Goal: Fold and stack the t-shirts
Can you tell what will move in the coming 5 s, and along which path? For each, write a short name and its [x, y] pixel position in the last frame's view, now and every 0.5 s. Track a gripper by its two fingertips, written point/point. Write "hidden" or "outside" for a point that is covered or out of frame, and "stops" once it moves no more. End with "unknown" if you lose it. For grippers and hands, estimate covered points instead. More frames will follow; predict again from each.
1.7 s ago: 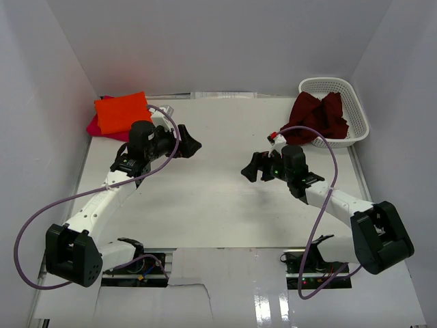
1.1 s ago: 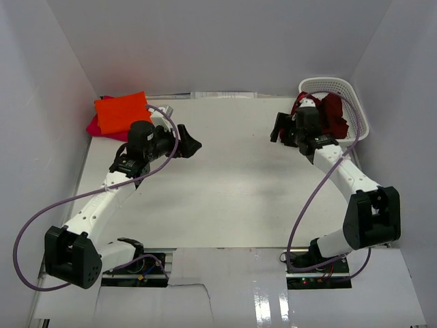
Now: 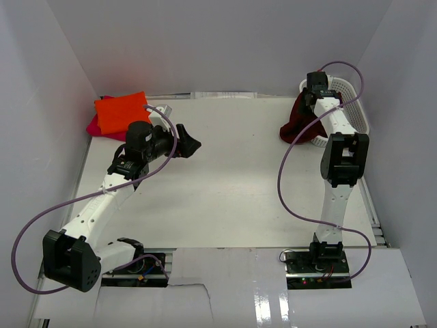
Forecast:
dark red t-shirt: [311, 121] [311, 120] [311, 119] [308, 110] [275, 126] [231, 158] [234, 173] [236, 172] [235, 173] [232, 176] [233, 182]
robot's left gripper: [182, 141]/[200, 143] [182, 141]/[200, 143] [182, 141]/[200, 143] [182, 141]/[200, 143] [182, 141]/[200, 143] [161, 138]/[182, 135] [166, 143]/[187, 140] [178, 147]/[197, 146] [191, 159]/[207, 158] stops
robot's right gripper: [306, 113]/[323, 116] [306, 113]/[315, 115] [308, 111]/[309, 111] [307, 101]/[308, 101] [273, 74]/[274, 73] [244, 153]/[245, 152] [247, 153]/[266, 150] [246, 162]/[264, 160] [252, 170]/[257, 170] [233, 175]/[233, 174] [276, 202]/[277, 202]

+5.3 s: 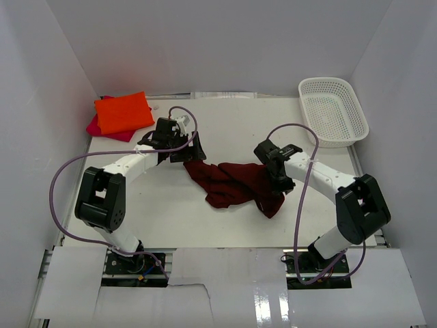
robot's right gripper: [279, 194]/[285, 192] [255, 164]/[268, 160] [248, 165]/[251, 164] [233, 140]/[233, 140] [253, 207]/[253, 207] [251, 200]/[258, 198] [241, 231]/[250, 223] [236, 227]/[246, 220] [242, 225]/[249, 220] [241, 223]/[246, 220] [241, 220]/[242, 219]

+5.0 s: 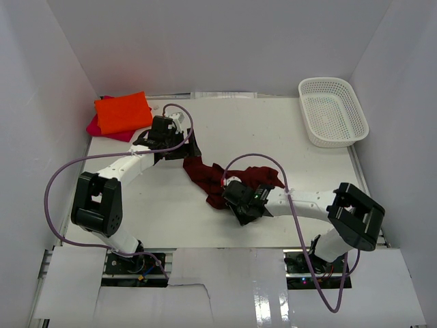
dark red t-shirt: [236, 185] [242, 178] [254, 161] [266, 155] [275, 147] [279, 148] [276, 151] [272, 152] [270, 154] [269, 154] [260, 157]
robot's left gripper: [183, 156]/[201, 153] [186, 156]/[204, 154] [207, 147]/[221, 145] [221, 153]/[233, 156] [242, 173]/[249, 176] [237, 197]/[242, 200] [219, 153]/[235, 160] [237, 149]/[250, 160] [246, 149]/[253, 156] [251, 144]/[251, 144] [230, 97]/[230, 97]
robot's right gripper: [241, 220]/[242, 219] [259, 111]/[260, 111] [294, 102]/[295, 102] [296, 97]/[296, 97] [296, 80]/[296, 80] [312, 69]/[313, 69] [304, 70]/[304, 70] [297, 76]/[297, 76] [294, 78]/[294, 78] [293, 79]/[293, 79] [300, 88]/[301, 88]

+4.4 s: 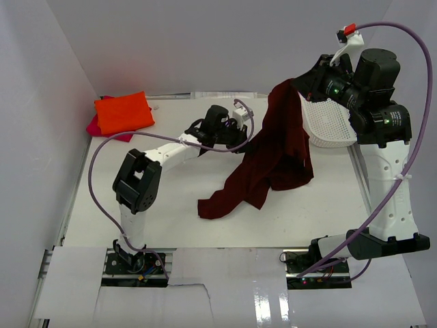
dark red t-shirt: [270, 154] [261, 156] [253, 159] [246, 161] stops
robot's left gripper: [252, 149]/[252, 149] [236, 97]/[236, 97] [205, 157]/[211, 160] [197, 164]/[215, 171] [187, 173]/[204, 177] [184, 189]/[202, 190] [191, 192]/[205, 191] [189, 188]/[203, 187] [194, 186]/[200, 185] [198, 183]/[200, 183] [180, 173]/[182, 173]
robot's right gripper: [293, 79]/[293, 79] [297, 86]/[298, 86] [299, 115]/[300, 115] [299, 127]/[299, 127] [299, 128]/[299, 128] [297, 130]/[297, 130] stops

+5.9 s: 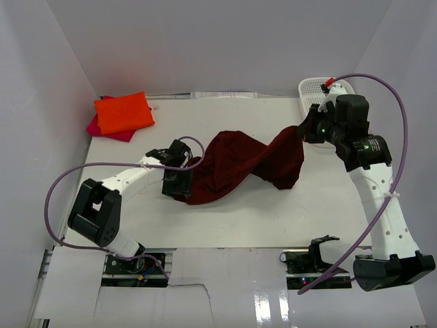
dark red t-shirt: [243, 165] [243, 164] [243, 164] [243, 164] [243, 164] [242, 163] [238, 156] [234, 149] [239, 160] [252, 186] [232, 200]
robot's left gripper: [174, 197]/[189, 197] [174, 198]/[189, 197] [172, 190]/[186, 188] [173, 196]/[185, 194] [170, 196]/[182, 193] [170, 199]/[181, 196] [176, 197]/[176, 197] [152, 147]/[152, 147] [136, 112]/[136, 112] [78, 118]/[78, 118] [81, 115]/[81, 115]
robot's right gripper: [297, 127]/[298, 127] [297, 127]/[298, 127] [297, 127]/[298, 127] [297, 127]/[298, 127] [297, 127]/[297, 127] [297, 127]/[297, 127] [295, 127]/[296, 127] [280, 126]/[280, 126] [283, 84]/[283, 84] [369, 143]/[370, 142] [381, 102]/[382, 101]

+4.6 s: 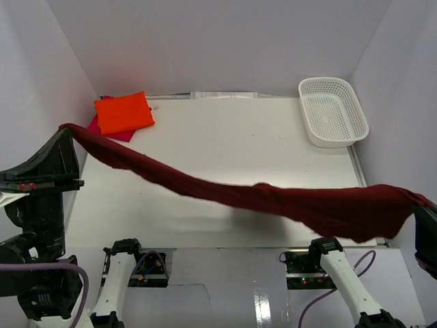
dark red t-shirt: [256, 194] [221, 203] [217, 172] [230, 124] [228, 126] [220, 152] [221, 158] [219, 162] [216, 161] [216, 157] [216, 154]
robot's left gripper: [63, 123]/[63, 123] [111, 113]/[111, 113] [146, 113]/[146, 113] [140, 85]/[140, 85] [145, 127]/[145, 127] [155, 174]/[155, 174] [158, 190]/[158, 190] [142, 191]/[142, 191] [134, 194]/[134, 194] [134, 188]/[134, 188] [134, 184]/[134, 184]
robot's right gripper: [417, 182]/[419, 181] [314, 79]/[315, 79] [268, 83]/[269, 83] [304, 50]/[304, 50] [287, 121]/[287, 121] [284, 170]/[285, 170] [283, 190]/[284, 190] [271, 219]/[271, 219] [275, 199]/[275, 199] [273, 177]/[273, 177] [267, 151]/[267, 151]

